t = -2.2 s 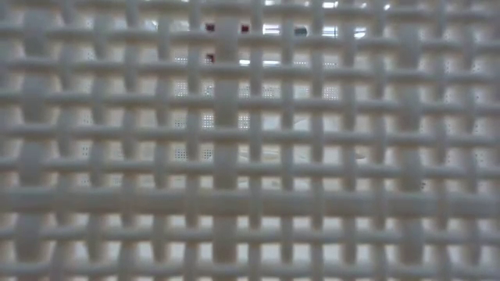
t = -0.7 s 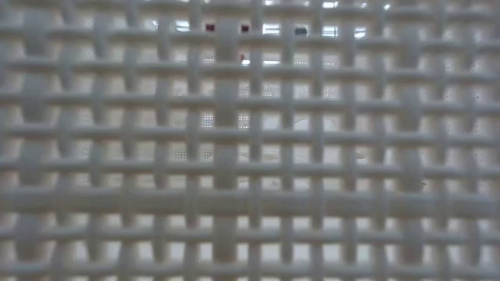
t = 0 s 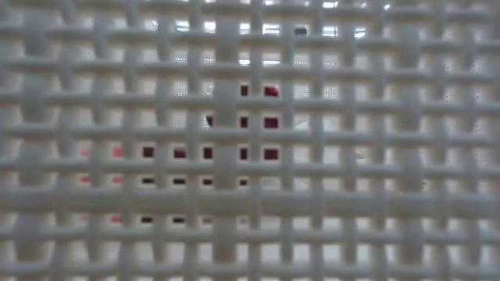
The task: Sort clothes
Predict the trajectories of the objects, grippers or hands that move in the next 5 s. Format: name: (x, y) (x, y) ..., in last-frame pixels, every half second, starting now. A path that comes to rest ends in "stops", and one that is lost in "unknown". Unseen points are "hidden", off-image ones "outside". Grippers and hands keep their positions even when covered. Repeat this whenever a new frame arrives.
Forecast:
dark red garment: (205, 160) (210, 171) (212, 178) stops
dark red garment: hidden hidden hidden hidden hidden hidden hidden hidden (361, 35) (360, 35) (344, 35)

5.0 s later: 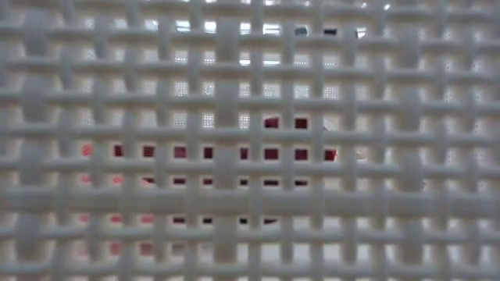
dark red garment: (344, 35) (348, 34) (348, 34) hidden hidden (273, 72) (341, 123) (371, 160) stops

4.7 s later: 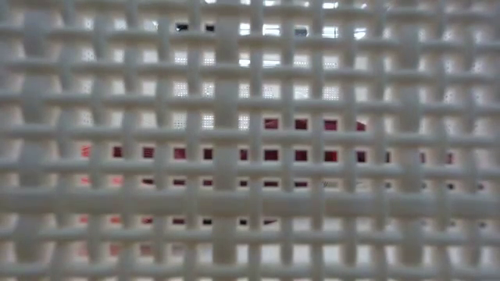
white garment with black pattern: hidden hidden (305, 37) (298, 37) (292, 37) (306, 31) (294, 32) (267, 33) hidden hidden (259, 72)

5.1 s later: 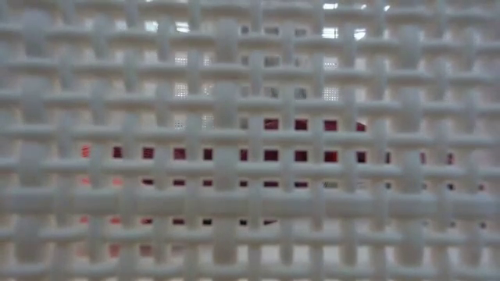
white garment with black pattern: (259, 72) (224, 83) (202, 97) (191, 103) stops

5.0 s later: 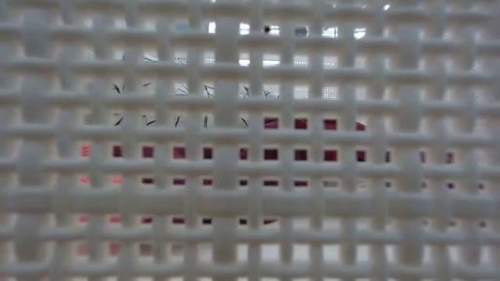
light blue garment: (170, 27) (174, 27) (178, 27) (182, 27) (189, 27) (196, 27) (216, 29) (238, 31) (250, 32) (262, 33) (262, 33)

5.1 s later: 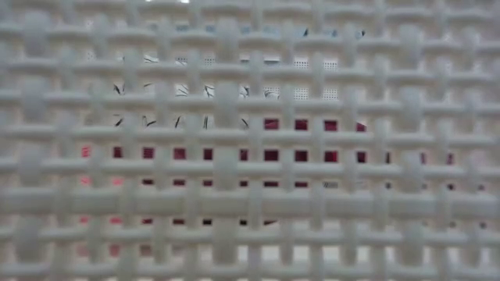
light blue garment: (262, 33) (258, 30) (270, 32) (273, 35) (270, 35) (267, 34) hidden hidden hidden hidden hidden

